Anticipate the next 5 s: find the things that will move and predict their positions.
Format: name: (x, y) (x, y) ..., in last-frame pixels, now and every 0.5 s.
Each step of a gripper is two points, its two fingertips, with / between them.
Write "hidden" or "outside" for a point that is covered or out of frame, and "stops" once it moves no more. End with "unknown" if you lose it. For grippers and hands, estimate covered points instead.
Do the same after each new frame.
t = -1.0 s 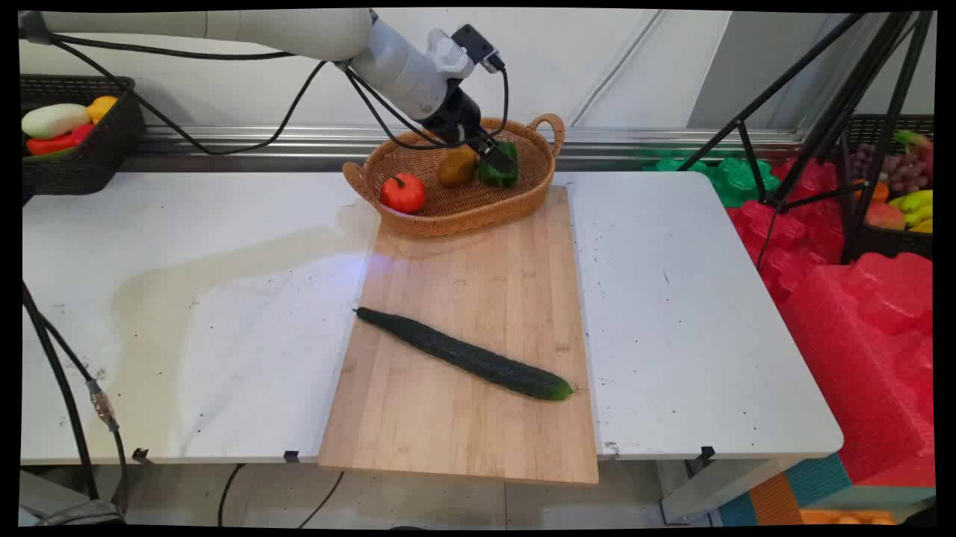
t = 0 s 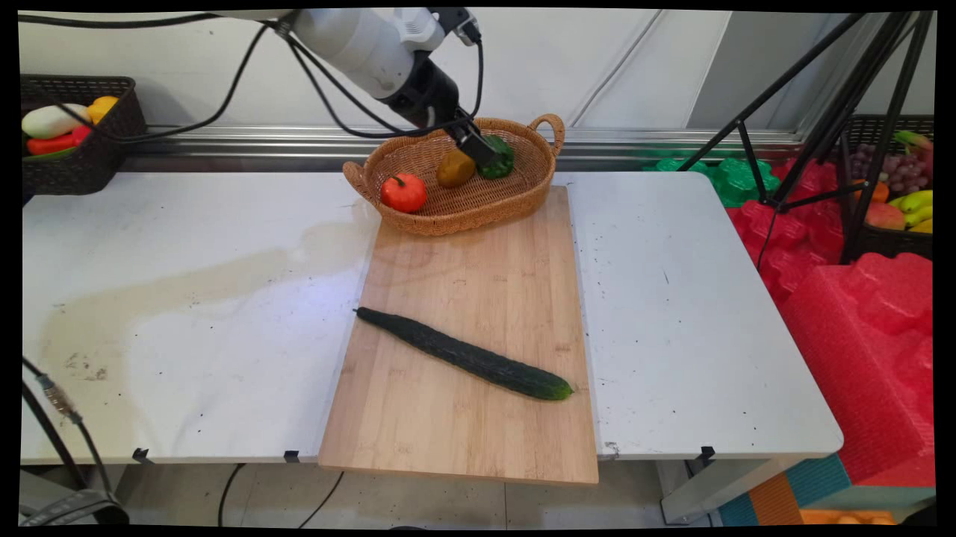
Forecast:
dark green cucumber: (466, 357) (466, 357) (466, 357) (466, 357) (466, 357) (466, 357) (468, 354) (470, 345) (466, 277) (446, 209) (440, 191)
robot gripper: (485, 161)/(494, 154) (463, 210)/(483, 204) (439, 272)/(466, 268) (437, 315)/(465, 285) (435, 358)/(463, 302) (446, 379)/(473, 321) (454, 378)/(474, 332) (459, 362)/(471, 334) (460, 294)/(471, 269) (448, 224)/(463, 207) (449, 198)/(460, 182)

